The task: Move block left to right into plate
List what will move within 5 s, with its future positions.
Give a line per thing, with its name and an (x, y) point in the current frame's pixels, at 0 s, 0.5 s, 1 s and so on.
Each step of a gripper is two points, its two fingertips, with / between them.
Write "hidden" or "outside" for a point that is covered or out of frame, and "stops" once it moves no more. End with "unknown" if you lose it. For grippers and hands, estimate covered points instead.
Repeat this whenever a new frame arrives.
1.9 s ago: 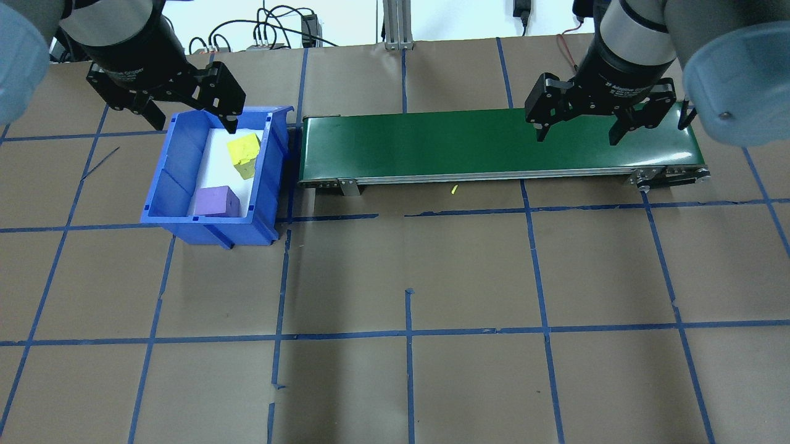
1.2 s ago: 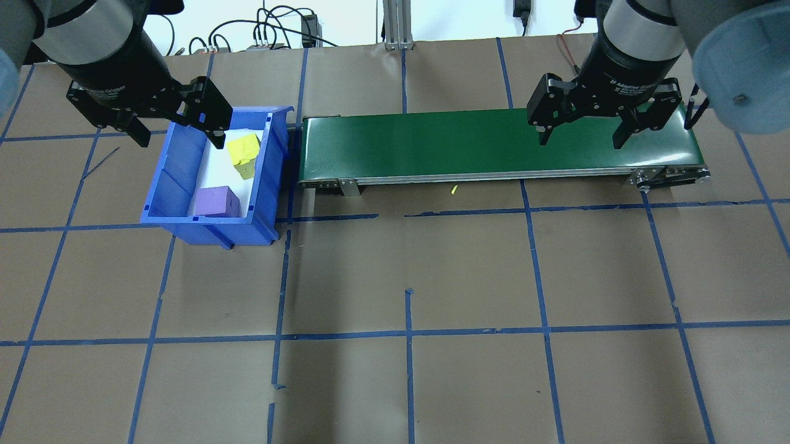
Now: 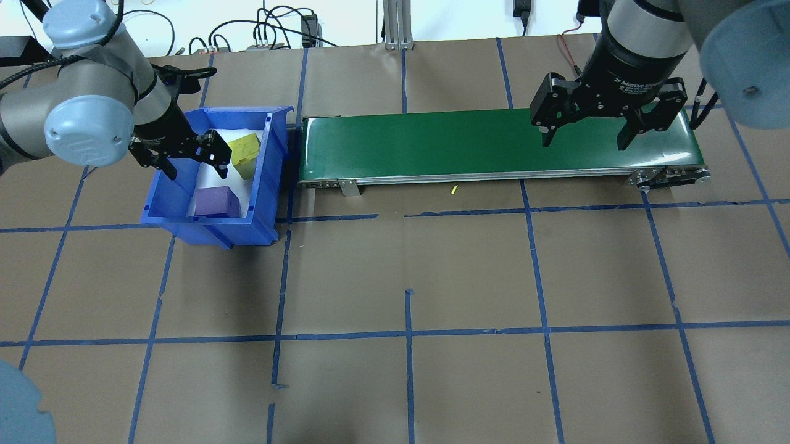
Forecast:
purple block: (217, 205) (217, 205) (219, 205) (208, 167) (229, 130) (303, 118) (334, 132) (342, 138) (361, 135) (376, 134) (393, 134)
robot's left gripper: (176, 176)/(223, 175) (199, 199)/(233, 198) (216, 211)/(225, 210) (202, 174)/(213, 173) (218, 124)/(230, 122) (299, 118)/(313, 116) (314, 130)/(355, 127) (315, 130)/(360, 126) (275, 113)/(322, 106) (212, 116)/(255, 107) (209, 140)/(249, 123)
robot's right gripper: (547, 141)/(617, 145) (547, 141)/(617, 145) (547, 141)/(617, 145) (547, 141)/(617, 145) (547, 141)/(617, 145) (548, 141)/(618, 145) (548, 142)/(619, 145) (549, 140)/(619, 143) (550, 140)/(620, 143) (546, 149)/(612, 152) (542, 136)/(601, 139)

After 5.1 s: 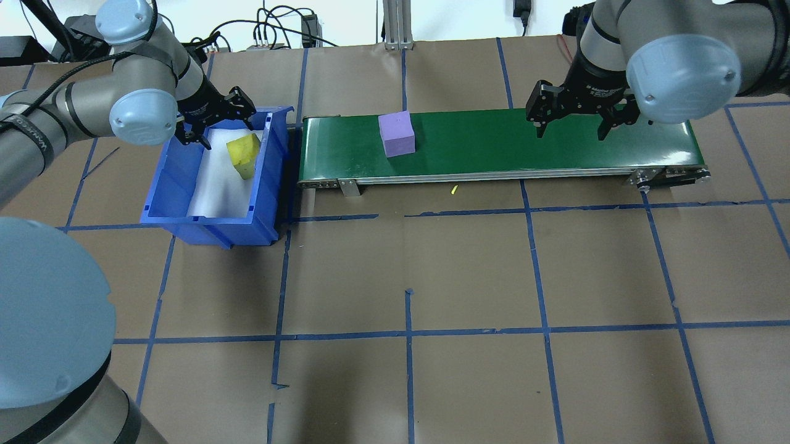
purple block: (396, 134) (413, 133) (429, 133) (445, 132) (461, 131) (472, 131) (493, 131) (503, 130) (527, 129) (544, 128) (561, 128)
yellow block: (244, 155) (244, 155) (239, 152) (230, 147) (240, 126) (267, 114) (319, 140) (328, 147) (347, 144) (364, 142) (381, 141)
robot's left gripper: (211, 144)/(250, 127) (224, 148)/(260, 130) (239, 153)/(256, 145) (231, 152)/(245, 146) (215, 117)/(230, 112) (285, 115)/(301, 112) (312, 133)/(338, 133) (310, 130)/(353, 130) (299, 113)/(345, 111) (208, 130)/(267, 124) (153, 149)/(221, 146)
robot's right gripper: (541, 134)/(598, 136) (535, 128)/(586, 128) (572, 109)/(617, 116) (600, 109)/(638, 115) (602, 115)/(639, 119) (600, 120)/(637, 124) stops

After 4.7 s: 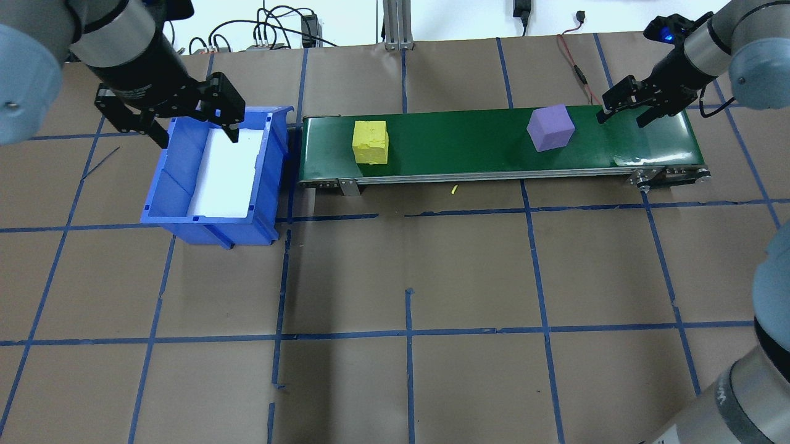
purple block: (551, 128) (568, 127) (581, 127) (601, 127) (618, 126) (638, 126) (733, 136) hidden hidden hidden hidden
yellow block: (370, 142) (387, 141) (401, 141) (419, 140) (436, 139) (453, 138) (469, 138) (486, 137) (503, 137) (520, 135) (537, 134)
robot's left gripper: (170, 142)/(235, 137) (160, 146)/(227, 144) (163, 141)/(227, 138) (150, 140)/(214, 135) stops
robot's right gripper: (600, 119)/(637, 124) (599, 121)/(636, 126) (599, 121)/(636, 126) (598, 123)/(634, 127) (602, 126)/(634, 128) (626, 132)/(641, 131) (727, 140)/(744, 139) outside outside outside outside

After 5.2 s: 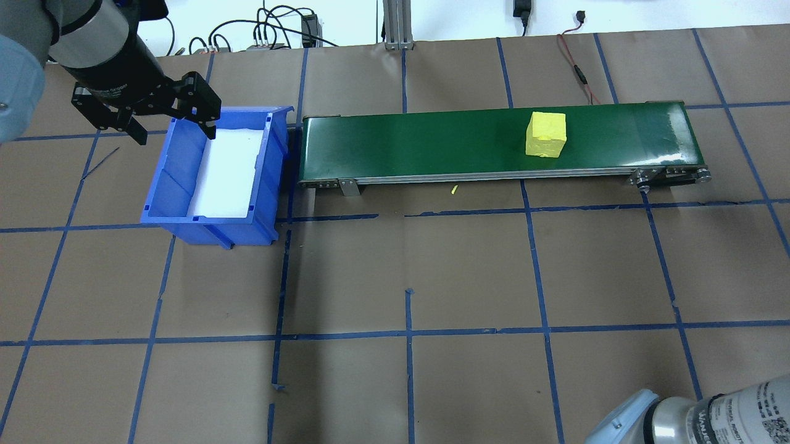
yellow block: (546, 134) (563, 133) (578, 133) (597, 132) (612, 132) (623, 132) (655, 139) (752, 170) hidden hidden hidden
robot's right gripper: outside (773, 144)/outside (668, 114)/(711, 123) (617, 105)/(652, 123) (605, 111)/(636, 131) (605, 123)/(630, 137) (629, 130)/(645, 136) (749, 181)/(769, 184) outside outside outside

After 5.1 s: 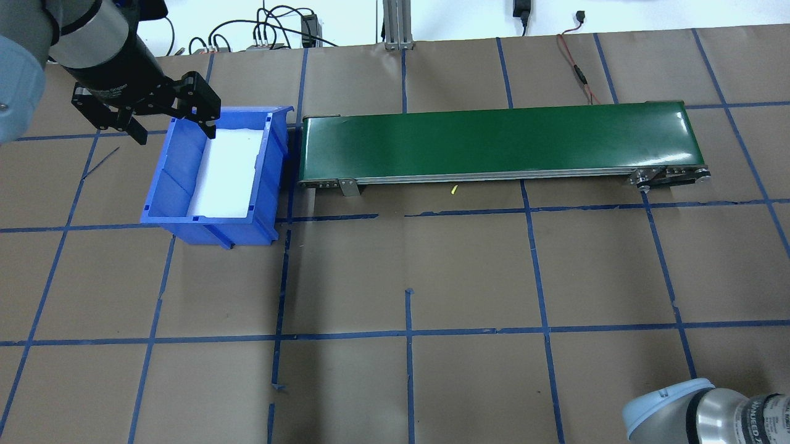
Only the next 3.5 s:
robot's right gripper: outside outside outside outside outside (696, 107)/(751, 79) (574, 103)/(639, 103) (556, 109)/(627, 120)

